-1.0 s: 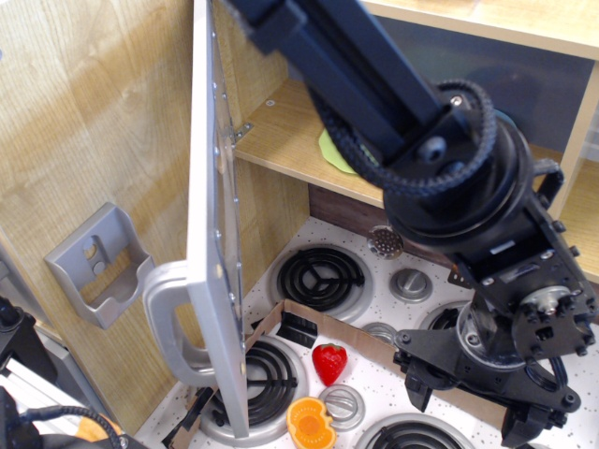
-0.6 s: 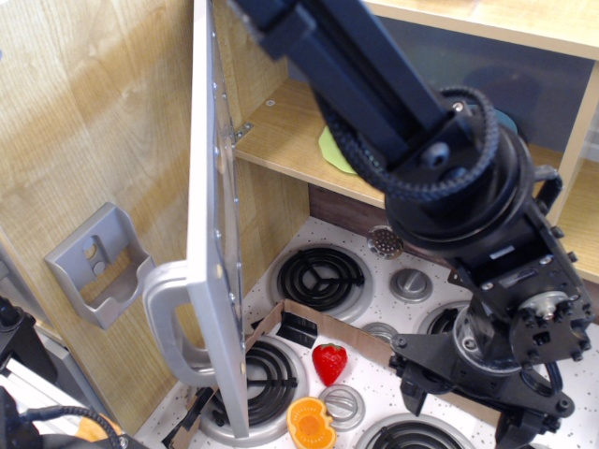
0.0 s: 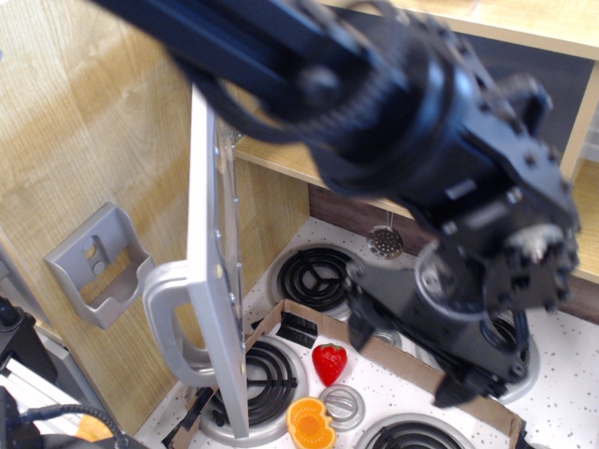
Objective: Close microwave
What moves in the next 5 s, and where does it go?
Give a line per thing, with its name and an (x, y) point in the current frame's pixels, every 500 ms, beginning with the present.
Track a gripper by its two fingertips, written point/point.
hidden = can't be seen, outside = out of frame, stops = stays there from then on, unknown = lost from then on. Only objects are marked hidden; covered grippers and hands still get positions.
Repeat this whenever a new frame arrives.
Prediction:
gray microwave door: (213, 201) (213, 201) (213, 201) (213, 201) (213, 201) (217, 202) (232, 204) (294, 188) (356, 173) (381, 152) (393, 135)
black robot gripper: (357, 347)/(443, 403) (278, 264)/(350, 336) (212, 191)/(275, 283) (151, 167)/(208, 267) (88, 165)/(139, 264) (82, 182)/(131, 273) (126, 203)/(175, 283) (212, 179)/(259, 255) (299, 155)/(343, 227) (362, 127)/(404, 197) (405, 106)/(446, 175)

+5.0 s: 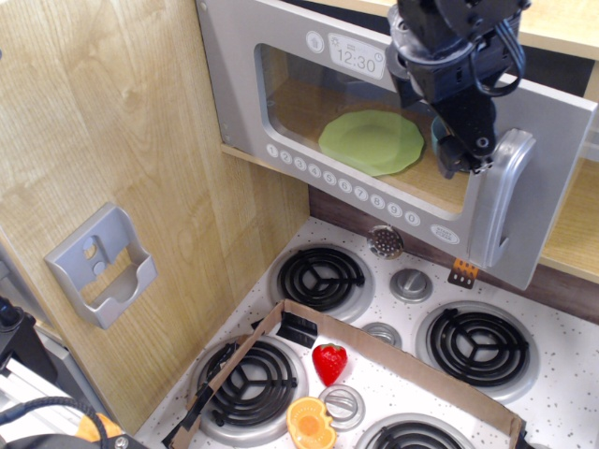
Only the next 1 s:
gray microwave door: (393, 135) (397, 124) (399, 120)
black robot gripper: (405, 106)/(446, 175) (437, 102)/(474, 170) (450, 97)/(485, 167)

